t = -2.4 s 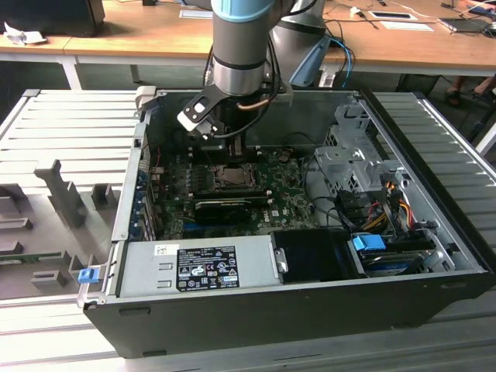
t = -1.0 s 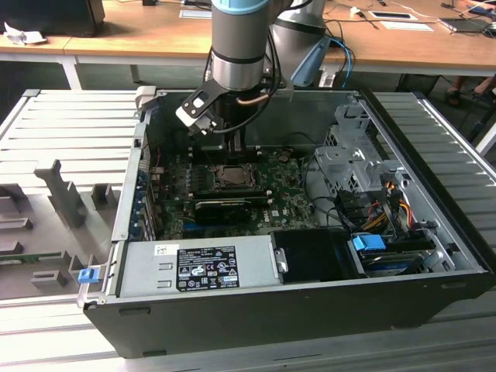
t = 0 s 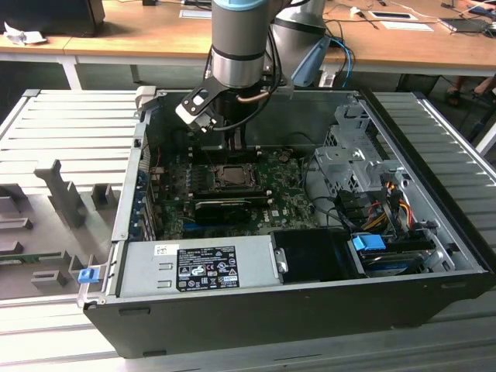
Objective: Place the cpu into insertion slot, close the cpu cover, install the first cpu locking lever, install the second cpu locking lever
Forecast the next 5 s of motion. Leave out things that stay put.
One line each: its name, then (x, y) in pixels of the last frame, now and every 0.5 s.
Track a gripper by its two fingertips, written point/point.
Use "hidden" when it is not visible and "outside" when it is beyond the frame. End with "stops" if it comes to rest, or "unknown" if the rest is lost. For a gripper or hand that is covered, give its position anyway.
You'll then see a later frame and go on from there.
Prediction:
gripper: (233, 163)/(233, 162) (233, 160)/(233, 160) (233, 157)/(233, 157) (233, 151)/(233, 151) stops

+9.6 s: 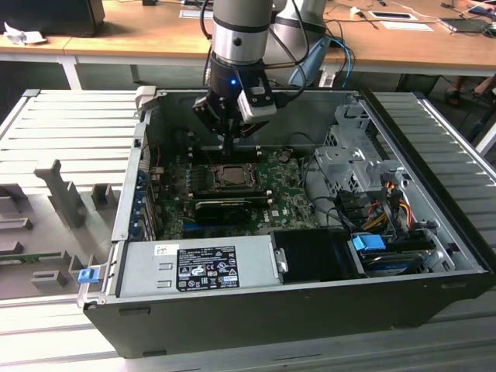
gripper: (228, 152)/(228, 152) (228, 152)/(228, 152) (229, 152)/(229, 152) (232, 150)/(232, 150) (232, 148)/(232, 148) (222, 150)/(222, 150) (209, 151)/(209, 151) (198, 153)/(198, 153) (194, 150)/(193, 150) (194, 148)/(194, 148) (205, 147)/(204, 147)

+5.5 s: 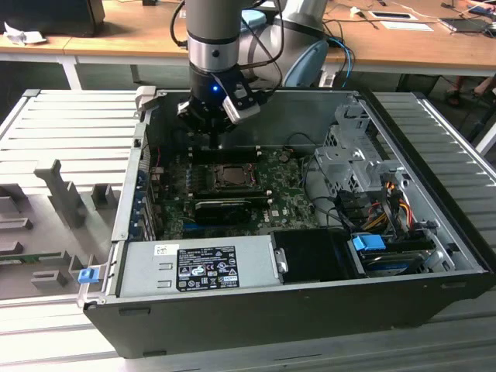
thin metal cpu locking lever: (217, 153) (226, 156) (230, 157) (230, 157) (230, 157) (230, 158) (231, 159) (231, 161) stops
gripper: (212, 147)/(212, 147) (227, 148)/(227, 148) (227, 152)/(227, 152) (231, 154)/(231, 154) (233, 154)/(233, 154) (234, 153)/(234, 153) (237, 154)/(237, 154) (238, 156)/(238, 156) (240, 158)/(239, 158) stops

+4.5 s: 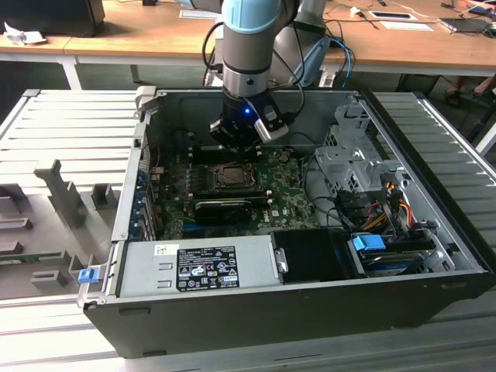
gripper: (240, 159)/(240, 159) (240, 161)/(240, 161) (240, 162)/(240, 162) (241, 163)/(240, 163) (241, 164)/(240, 164) (241, 158)/(241, 158) (241, 159)/(241, 159) (241, 159)/(241, 159) (242, 161)/(241, 161) (242, 153)/(242, 153) (243, 144)/(242, 144)

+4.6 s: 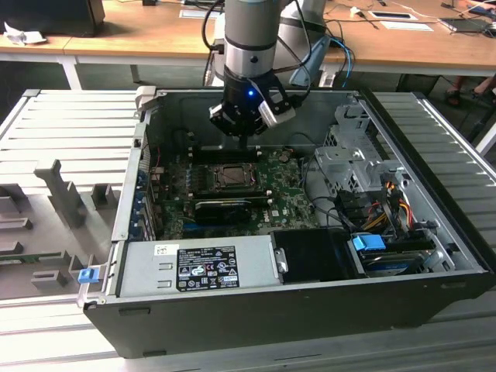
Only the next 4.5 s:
gripper: (242, 150)/(242, 150) (243, 145)/(243, 145) (244, 152)/(244, 152) (245, 160)/(244, 160) (245, 173)/(245, 173) (242, 179)/(242, 180) (230, 182)/(229, 183) (224, 188)/(223, 188) (222, 188)/(222, 188) (220, 189)/(219, 189)

